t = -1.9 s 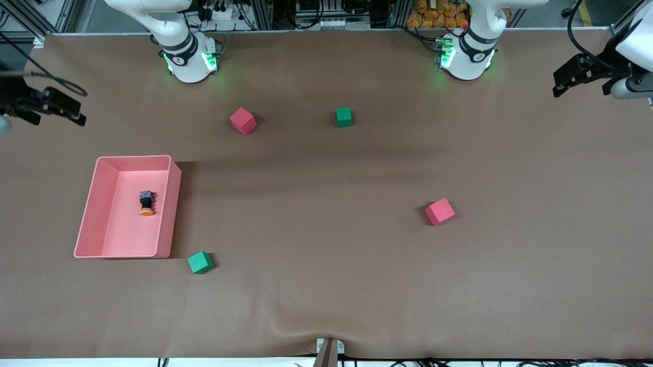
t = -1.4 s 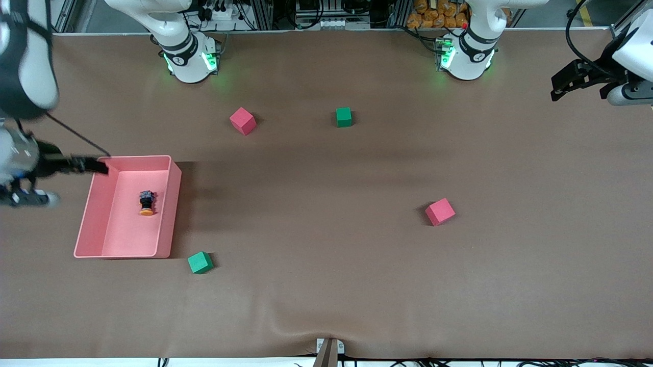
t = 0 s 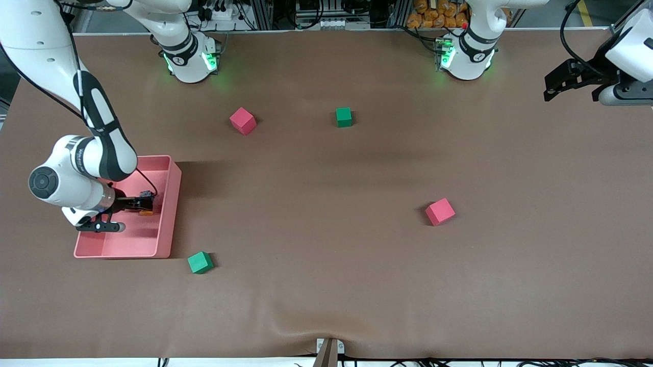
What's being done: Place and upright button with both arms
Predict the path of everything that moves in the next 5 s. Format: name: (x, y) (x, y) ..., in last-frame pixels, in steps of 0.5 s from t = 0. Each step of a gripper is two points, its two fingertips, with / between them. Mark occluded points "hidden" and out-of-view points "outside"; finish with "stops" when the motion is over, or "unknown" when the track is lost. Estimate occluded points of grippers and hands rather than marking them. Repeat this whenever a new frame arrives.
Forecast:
black push button with orange cap: (147, 203) (144, 203) (134, 203) (154, 200) (256, 197) (337, 194) (342, 191) stops
robot's left gripper: (547, 98)/(592, 97) (545, 98)/(590, 98) (544, 99)/(588, 99) (542, 99)/(587, 100) (542, 99)/(586, 100) (542, 100)/(585, 100) (540, 100)/(584, 100) (539, 100)/(583, 101) (540, 101)/(584, 102) (539, 105)/(583, 105) (535, 110)/(577, 110)
robot's right gripper: (123, 207)/(149, 208) (134, 210)/(149, 211) (126, 209)/(136, 209) (150, 209)/(160, 210) (274, 210)/(285, 211) (333, 198)/(342, 198) (336, 199)/(351, 197) (295, 221)/(325, 222) (170, 213)/(201, 226) (57, 154)/(92, 168) (28, 121)/(63, 132)

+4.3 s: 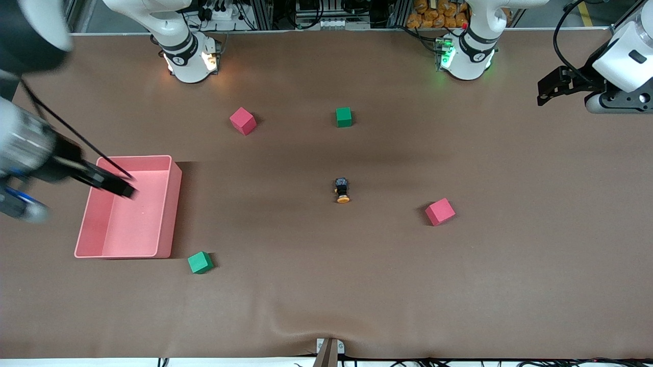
robot's left gripper: (540, 103)/(584, 103) (536, 108)/(579, 108) (527, 115)/(569, 116) (497, 127)/(537, 129) (480, 143)/(518, 146) (470, 152)/(507, 155) (447, 157)/(479, 158) (381, 182)/(410, 176) (348, 192)/(376, 188) (335, 186)/(362, 183) (335, 185)/(358, 182)
robot's right gripper: (97, 177)/(130, 192) (22, 127)/(58, 139) (28, 121)/(64, 133) (24, 123)/(64, 132) (22, 127)/(66, 129) stops

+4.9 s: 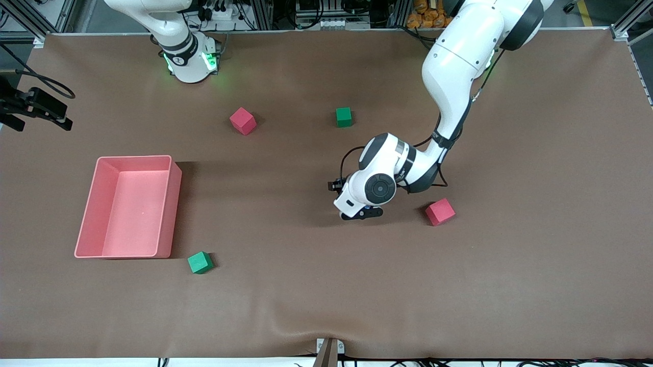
black push button with orange cap: (342, 191) (342, 191) (342, 191) (342, 191) (342, 191) hidden hidden (329, 199) (322, 199) stops
robot's left gripper: (335, 185)/(359, 182) (334, 187)/(357, 185) (334, 191)/(353, 188) (333, 190)/(352, 187) (336, 190)/(347, 187) (327, 191)/(339, 187) (325, 192)/(337, 188) (320, 198)/(332, 193) (315, 207)/(327, 203) (316, 202)/(328, 199) (312, 194)/(334, 186)

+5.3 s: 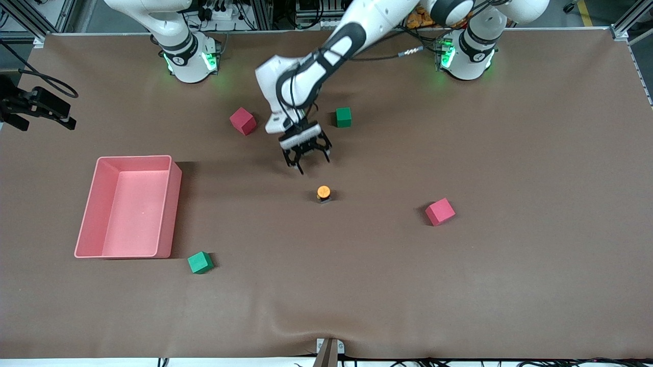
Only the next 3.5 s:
robot's left gripper: (302, 171)/(326, 160) (281, 127)/(309, 114) (322, 140)/(353, 121) (416, 145)/(450, 124) (540, 129)/(584, 120) (586, 123)/(631, 121) (573, 110)/(619, 106) (569, 109)/(615, 104)

